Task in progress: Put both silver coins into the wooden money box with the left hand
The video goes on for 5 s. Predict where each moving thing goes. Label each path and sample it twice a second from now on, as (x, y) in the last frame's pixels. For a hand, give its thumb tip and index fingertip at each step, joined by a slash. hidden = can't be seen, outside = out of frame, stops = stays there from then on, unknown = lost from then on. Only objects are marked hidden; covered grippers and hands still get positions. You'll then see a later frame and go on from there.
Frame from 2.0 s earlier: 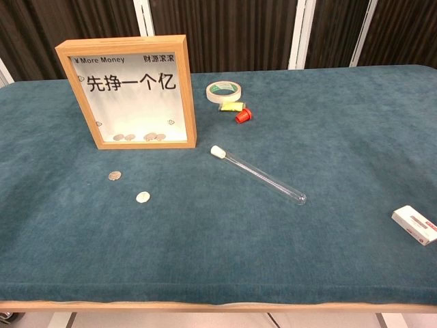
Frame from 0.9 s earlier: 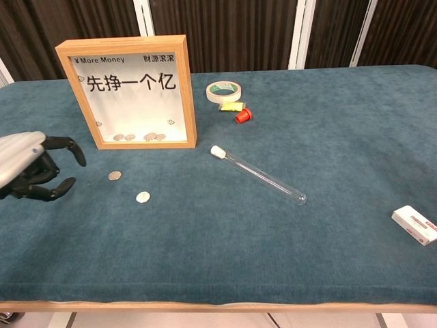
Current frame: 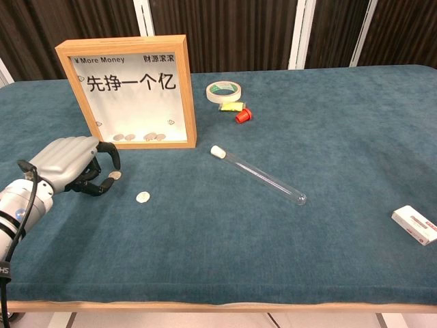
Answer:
silver coin: (115, 176) (115, 176) (115, 176) (115, 176) (114, 174) (112, 175) (112, 174) (113, 172) (112, 170) (97, 131) hidden
left robot hand: (112, 179)/(118, 169) (111, 182)/(116, 174) (111, 181)/(117, 174) (111, 181)/(117, 174) (111, 180)/(117, 172) (111, 177)/(114, 172) (111, 175)/(114, 167) (113, 174)/(114, 170) (110, 165)/(115, 166) (93, 128)/(99, 127) (44, 24)/(49, 24)

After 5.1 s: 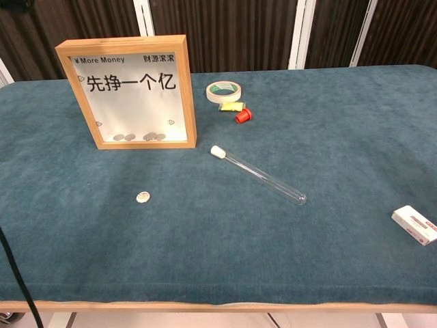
silver coin: hidden (72, 0) (104, 23) (114, 34) (121, 63) (135, 136) stops
left robot hand: (33, 0)/(38, 0) (68, 0)/(73, 0) (101, 22)/(104, 18) (110, 32)/(114, 28) (115, 36)/(118, 28) (125, 35)/(131, 14) (118, 105)/(130, 78) (123, 171)/(134, 146) (141, 212)/(148, 192) (142, 209)/(149, 191) (141, 202)/(148, 191)

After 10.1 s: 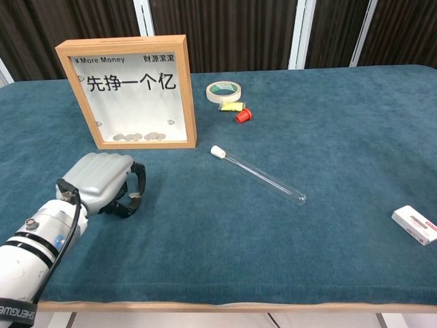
silver coin: (135, 195) (130, 190) (130, 188) (121, 145) (101, 67) (87, 3) (99, 18) (104, 30) (109, 34) (111, 36) (121, 66)
left robot hand: (137, 197)/(141, 193) (130, 191)/(135, 187) (130, 190)/(133, 186) (119, 145)/(123, 141) (99, 67)/(103, 65) (85, 4)/(87, 2) (97, 20)/(98, 13) (102, 31)/(104, 24) (107, 34)/(109, 28) (109, 36)/(111, 29) (99, 37)/(109, 25)

